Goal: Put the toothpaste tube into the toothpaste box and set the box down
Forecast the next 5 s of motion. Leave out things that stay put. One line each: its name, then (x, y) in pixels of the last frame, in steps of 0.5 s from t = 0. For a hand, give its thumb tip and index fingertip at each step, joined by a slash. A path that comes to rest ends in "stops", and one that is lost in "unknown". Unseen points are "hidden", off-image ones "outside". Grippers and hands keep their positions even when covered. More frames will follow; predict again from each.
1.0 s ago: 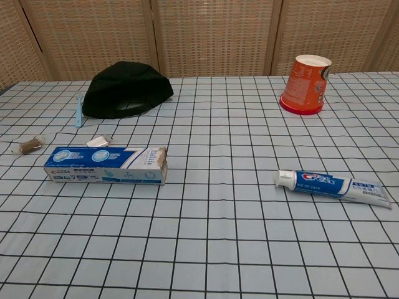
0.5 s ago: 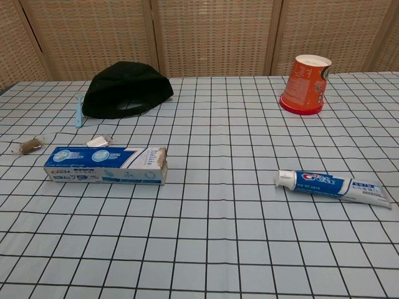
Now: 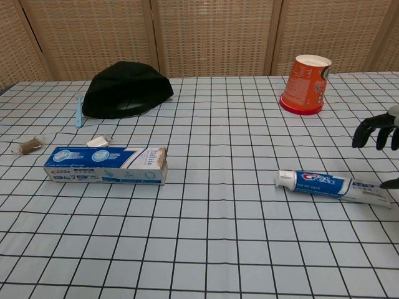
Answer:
blue and white toothpaste tube: (333, 188) (333, 188) (333, 189) (335, 185) (348, 166) (368, 146) (373, 144) (377, 135) (386, 99) (389, 48) (375, 14)
blue and white toothpaste box: (107, 165) (107, 165) (107, 165) (107, 165) (107, 165) (107, 165) (106, 165) (108, 161) (126, 133) (157, 100) (186, 93)
left robot hand: outside outside outside outside outside (50, 167)/(89, 106) (82, 179)/(111, 139) (92, 173)/(103, 143) (109, 151)/(113, 119) (137, 124)/(138, 90) (167, 117)/(166, 84)
right robot hand: (380, 186)/(355, 146) (345, 199)/(326, 164) (335, 202)/(323, 176) (332, 196)/(323, 172) (340, 176)/(332, 152) (364, 157)/(353, 133) (369, 154)/(358, 131) (374, 147)/(363, 123) (387, 111)/(373, 86) (396, 58)/(382, 39) (389, 19)/(376, 11)

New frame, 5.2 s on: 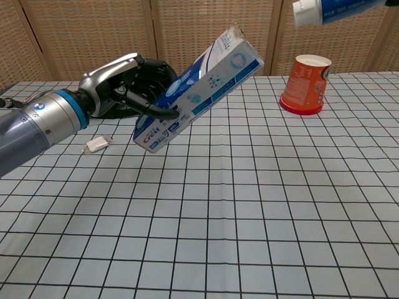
blue and white toothpaste tube: (369, 0) (345, 11) (334, 19) (325, 25) (302, 44) hidden hidden hidden hidden hidden hidden
blue and white toothpaste box: (198, 90) (207, 93) (217, 93) (237, 95) (258, 86) (260, 91) (223, 79) (175, 93) (142, 145) (144, 165) (145, 166)
left robot hand: (179, 115)/(177, 82) (186, 118)/(186, 85) (195, 120)/(195, 86) (213, 123)/(213, 89) (233, 116)/(229, 83) (240, 107)/(236, 77) (204, 90)/(201, 62) (160, 103)/(160, 75) (135, 152)/(140, 125) (131, 159)/(138, 117) (122, 141)/(132, 73)
right robot hand: (387, 4)/(374, 0) (356, 24)/(333, 3) (344, 33)/(317, 11) (333, 40)/(305, 22) (331, 24)/(307, 10) outside outside outside outside outside outside

